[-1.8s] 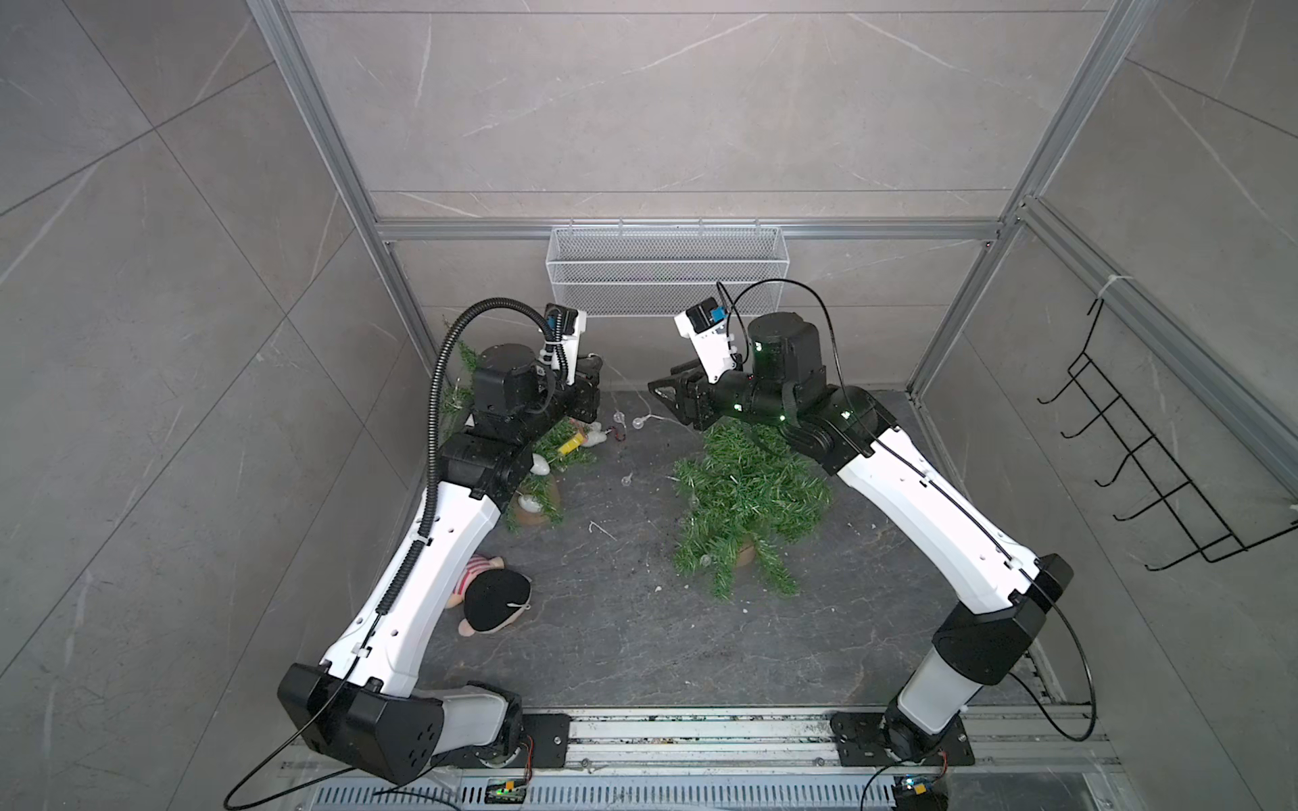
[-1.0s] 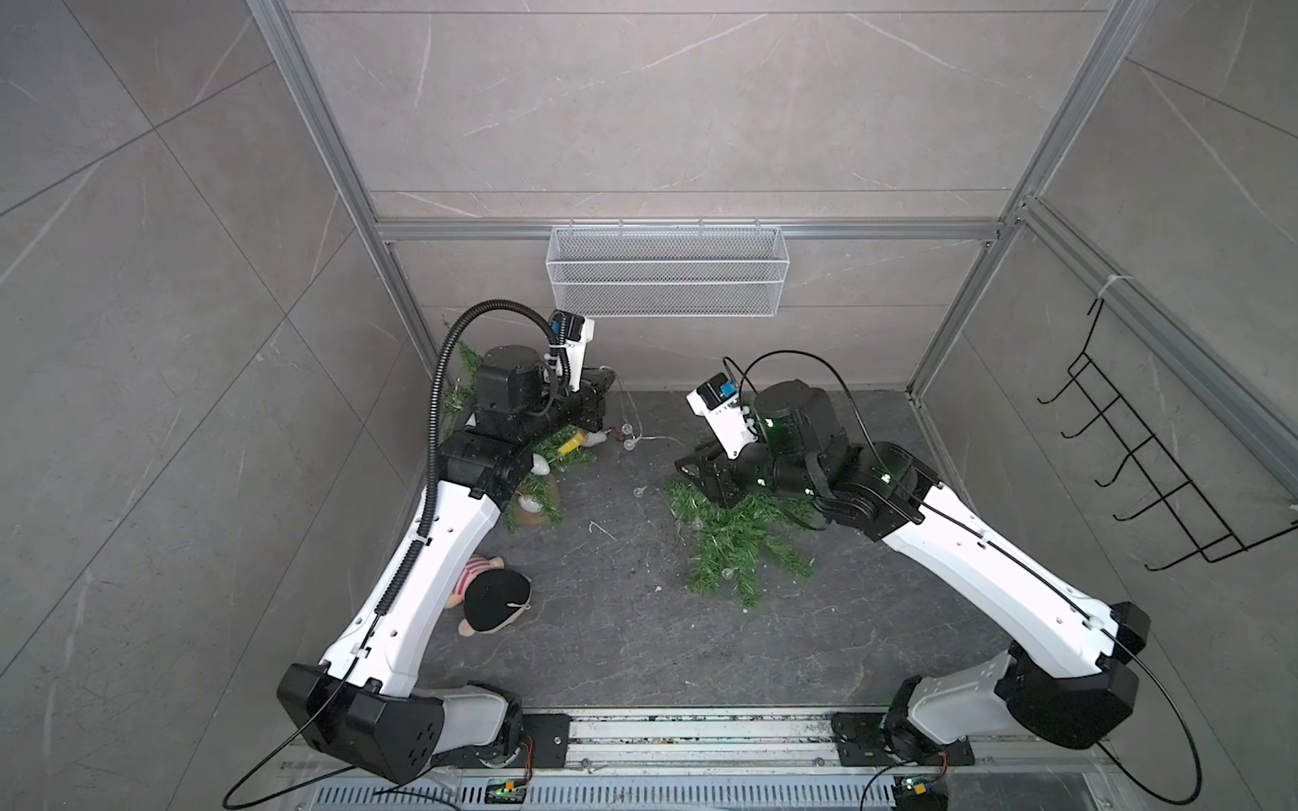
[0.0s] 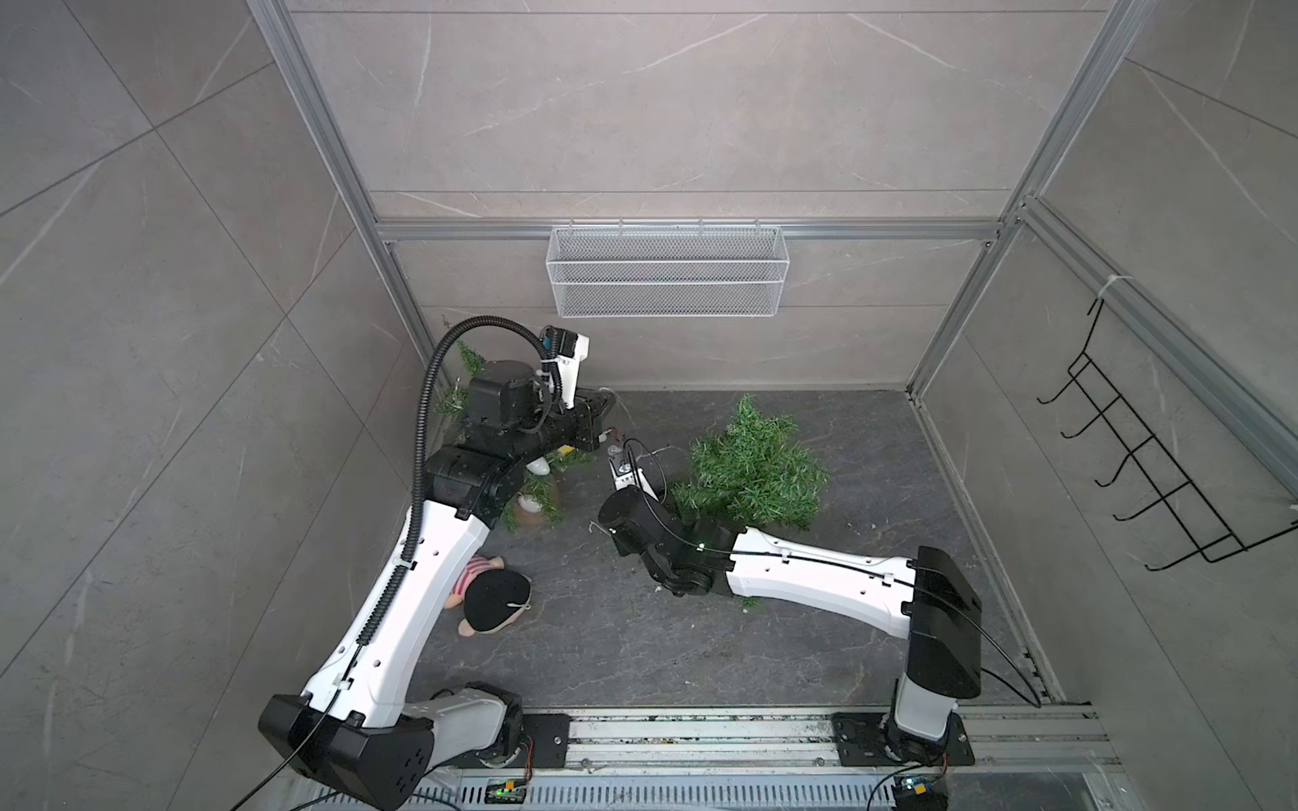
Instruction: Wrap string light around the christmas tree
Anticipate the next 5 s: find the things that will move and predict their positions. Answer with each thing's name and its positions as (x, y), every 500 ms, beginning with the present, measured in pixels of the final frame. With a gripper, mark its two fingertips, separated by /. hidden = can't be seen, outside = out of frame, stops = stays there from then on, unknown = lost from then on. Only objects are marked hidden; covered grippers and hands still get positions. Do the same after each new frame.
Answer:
string light with clear bulbs: (617, 450) (607, 457) (596, 466) (630, 470) (680, 477) (713, 487) (716, 493) (720, 497) stops
robot's left gripper: (610, 397)/(614, 398) (609, 401)/(613, 401) (607, 388)/(610, 389) (602, 387)/(606, 388) (645, 414)/(649, 415) (692, 415)/(695, 417) (692, 426)/(704, 433) (662, 432)/(688, 445) (639, 456)/(666, 465) (649, 475)/(678, 481) (676, 490)/(697, 495)
robot's right gripper: (613, 504)/(645, 490) (607, 485)/(614, 482) (567, 525)/(567, 524) (606, 515)/(606, 514) (701, 510)/(702, 509) (758, 495)/(759, 495) (756, 494)/(764, 492) (741, 499)/(767, 491) (769, 469)/(801, 464) (775, 466)/(802, 467) (765, 468)/(782, 470)

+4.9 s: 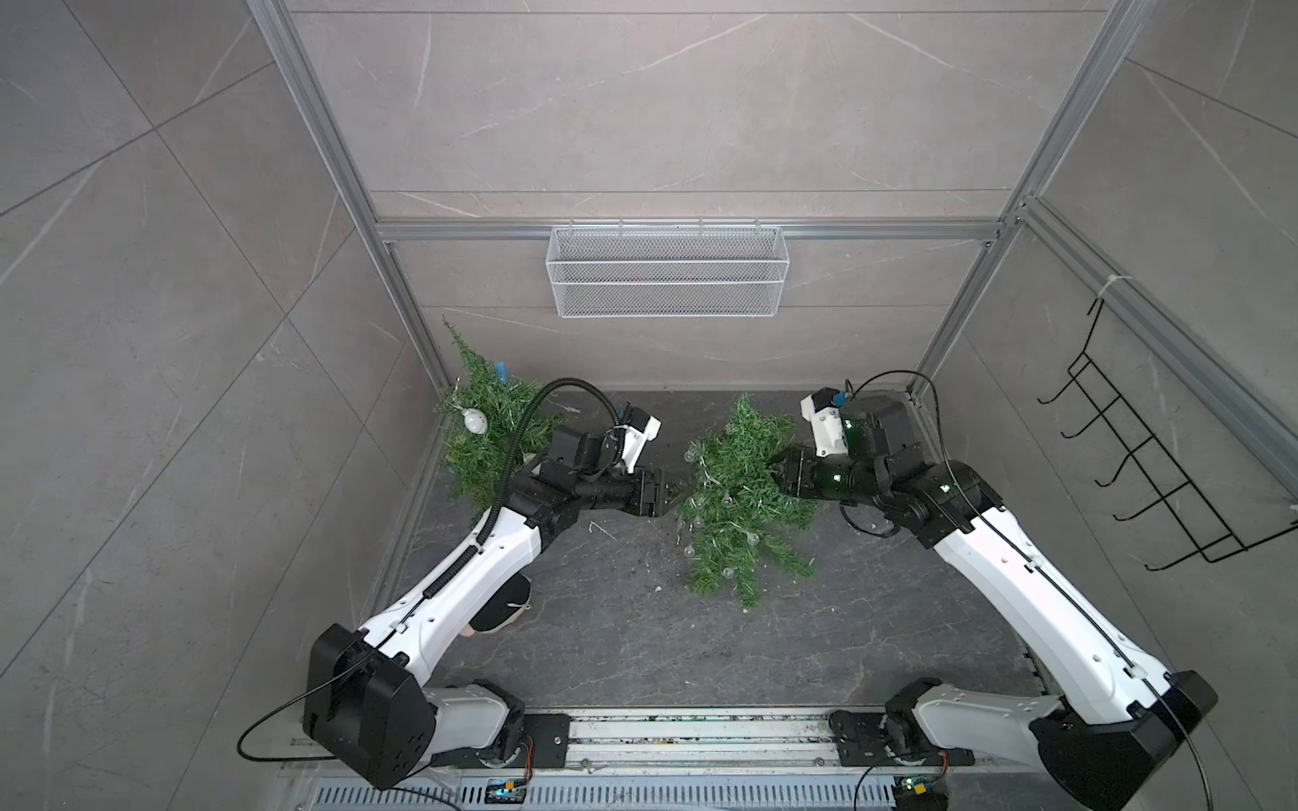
string light with clear bulbs: (726, 505) (721, 487) (715, 469) stops
plain green christmas tree: (740, 503) (733, 485) (726, 467) (724, 456) (730, 454) (735, 456) (738, 459) (735, 459) stops
robot's left gripper: (667, 485)/(691, 491) (691, 495)/(692, 495) (680, 467)/(682, 467) (685, 452)/(687, 453) (688, 448)/(690, 449) (693, 454)/(694, 455) (693, 461)/(694, 461) (690, 457)/(691, 457) (704, 448)/(706, 448) (696, 444)/(704, 444) (690, 443)/(701, 444)
robot's right gripper: (765, 467)/(785, 468) (758, 476)/(772, 478) (739, 463)/(749, 464) (737, 432)/(749, 435) (746, 437)/(767, 441) (753, 429)/(773, 434) (761, 426)/(785, 431) (797, 411)/(822, 418) (805, 429)/(832, 435) (802, 438)/(829, 443) (790, 433)/(815, 439)

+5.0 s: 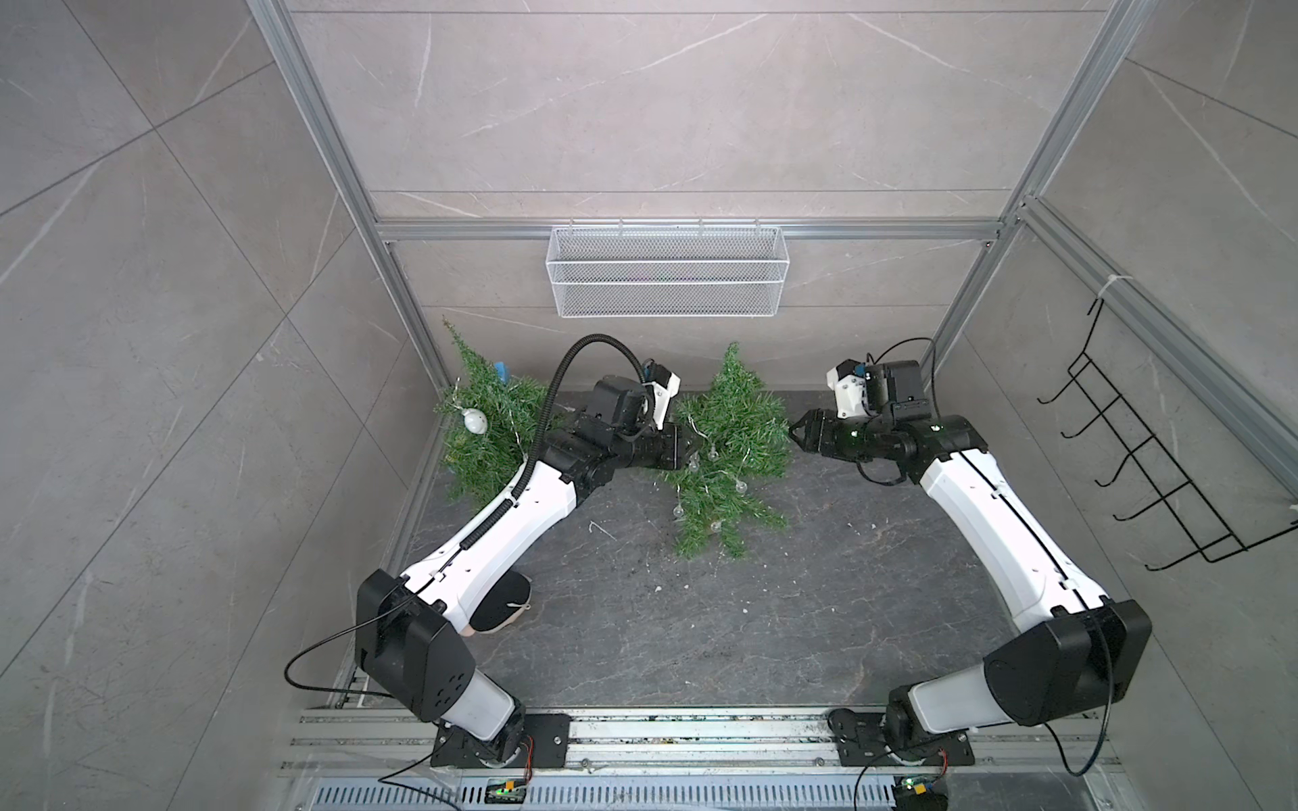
robot's left gripper: (690, 443)/(701, 444) (675, 450)/(690, 451) (651, 456)/(672, 458) (614, 494)/(639, 494) (639, 521)/(662, 518) (646, 510)/(647, 510) (630, 511)/(631, 511) (655, 484)/(657, 485) (673, 473)/(675, 473) (690, 469)/(695, 469) (656, 479)/(681, 484)
robot's right gripper: (790, 433)/(814, 438) (773, 446)/(797, 450) (765, 445)/(789, 449) (763, 442)/(786, 447) (764, 442)/(786, 447) (763, 445)/(786, 451) (764, 446)/(787, 451) (766, 449)/(788, 454) (778, 476)/(801, 479) (771, 475)/(793, 478) (767, 474)/(790, 478)

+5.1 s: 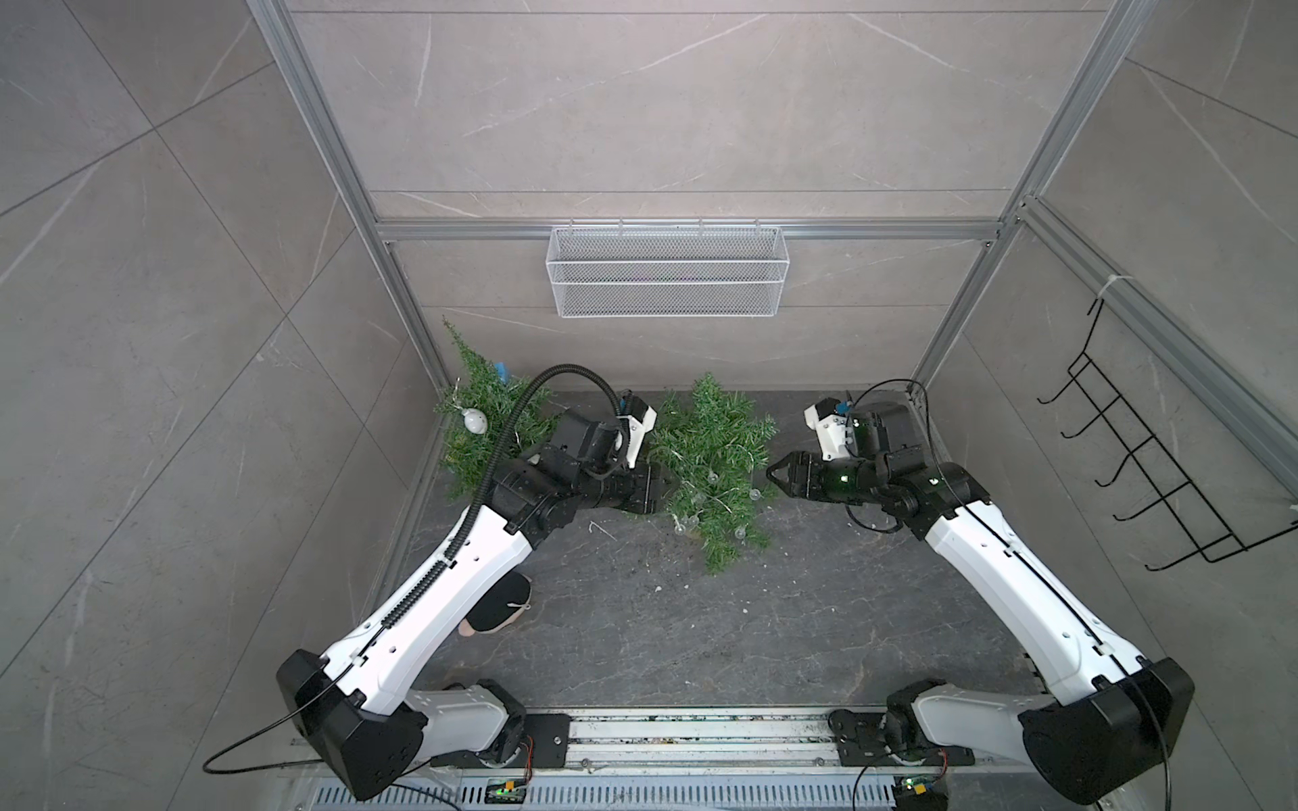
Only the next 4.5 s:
robot's left gripper: (650, 479)/(676, 484) (586, 539)/(616, 544) (542, 502)/(577, 503) (512, 521)/(552, 520) (506, 517)/(553, 519) (489, 517)/(539, 513) stops
robot's right gripper: (768, 473)/(791, 477) (798, 484)/(830, 488) (826, 495)/(864, 497) (828, 495)/(865, 498) (822, 498)/(859, 499) stops

